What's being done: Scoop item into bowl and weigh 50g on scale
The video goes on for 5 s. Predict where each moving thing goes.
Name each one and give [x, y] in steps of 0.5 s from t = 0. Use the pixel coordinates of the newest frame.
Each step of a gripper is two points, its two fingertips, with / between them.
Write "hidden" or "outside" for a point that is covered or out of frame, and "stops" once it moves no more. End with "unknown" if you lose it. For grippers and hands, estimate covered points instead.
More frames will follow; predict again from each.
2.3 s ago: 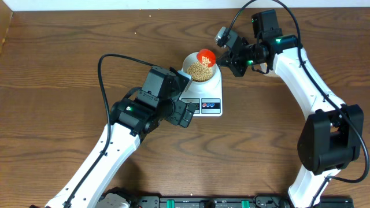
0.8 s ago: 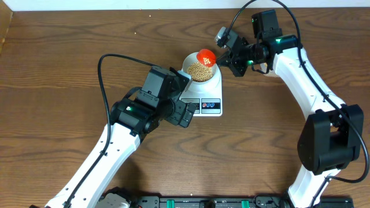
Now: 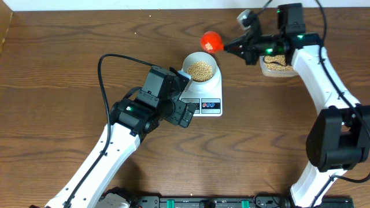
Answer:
red measuring scoop: [219, 44] [241, 30] [267, 29] [283, 43] [295, 45] [291, 50] [288, 58] [289, 66] stops
robot's right gripper: [226, 47]/[226, 47] [251, 34]/[251, 34] [273, 35]/[273, 35] [286, 48]/[286, 48] [292, 53]/[292, 53] [297, 55]/[297, 55] [290, 54]/[290, 54] [283, 55]/[300, 68] [288, 50]/[308, 66] [289, 51]/[312, 65] [295, 59]/[319, 71]

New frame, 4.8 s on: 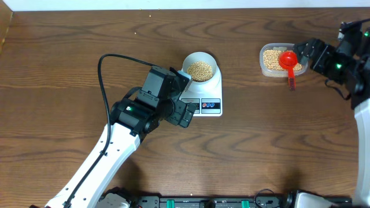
robot's right gripper: [296, 48]/[321, 59] [293, 76]/[314, 97] [298, 76]/[323, 92] [304, 88]/[340, 97] [296, 106]/[328, 110] [291, 108]/[322, 112] [290, 109]/[320, 113] [284, 112]/[313, 117] stops

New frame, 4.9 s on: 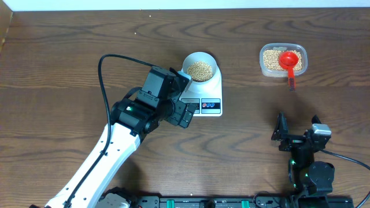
robot's left gripper: [168, 95]/[194, 110] [168, 95]/[194, 110] [168, 95]/[194, 110] [154, 94]/[181, 108] [115, 97]/[148, 104] [110, 111]/[142, 115] [111, 115]/[141, 118] stops

